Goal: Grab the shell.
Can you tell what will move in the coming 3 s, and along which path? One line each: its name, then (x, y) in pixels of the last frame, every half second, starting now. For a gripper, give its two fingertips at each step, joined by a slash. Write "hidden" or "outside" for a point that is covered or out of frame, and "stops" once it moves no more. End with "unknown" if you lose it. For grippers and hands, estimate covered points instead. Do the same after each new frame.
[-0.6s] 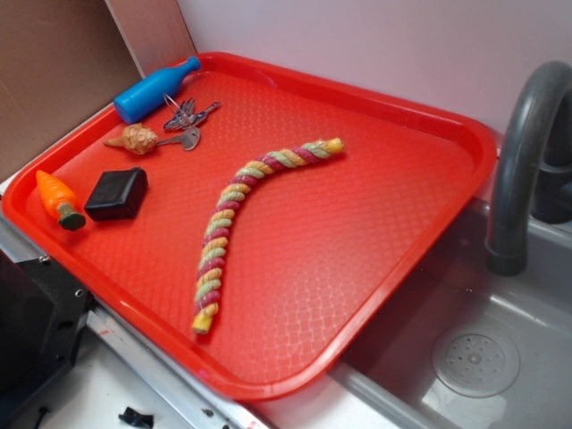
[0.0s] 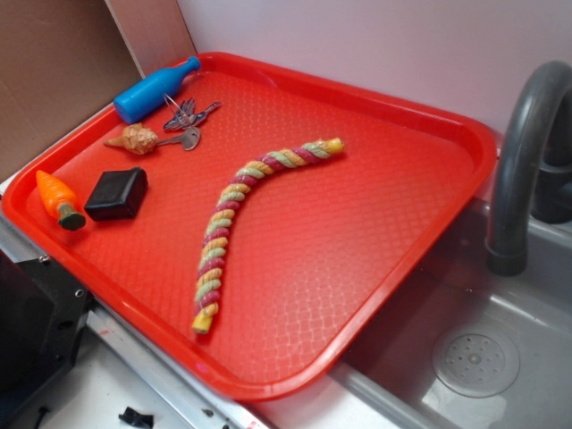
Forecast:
robot's right gripper: outside (52, 2)/(46, 28) (109, 24)/(94, 57) (129, 58)/(118, 94) (143, 111)/(130, 143) (151, 131)/(135, 163) (149, 134)/(137, 162)

